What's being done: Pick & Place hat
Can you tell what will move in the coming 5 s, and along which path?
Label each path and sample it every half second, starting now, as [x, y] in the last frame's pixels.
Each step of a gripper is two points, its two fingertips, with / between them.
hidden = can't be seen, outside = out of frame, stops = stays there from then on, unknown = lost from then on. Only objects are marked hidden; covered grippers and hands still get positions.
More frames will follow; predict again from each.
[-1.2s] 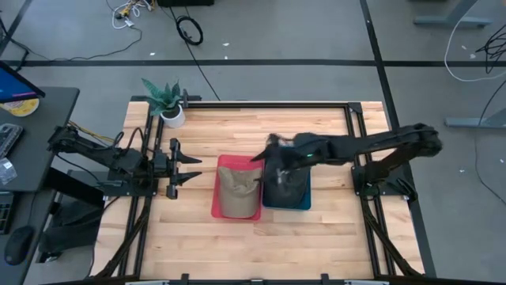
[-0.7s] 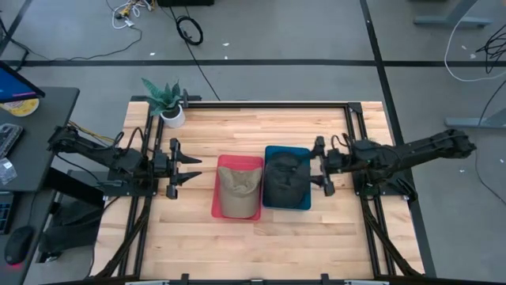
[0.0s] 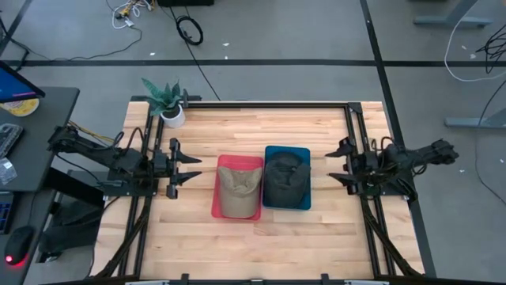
robot's left gripper: [202, 161]/[202, 172] [203, 161]/[202, 171] [201, 161]/[201, 170] [200, 165]/[200, 175] [194, 185]/[190, 195] stops

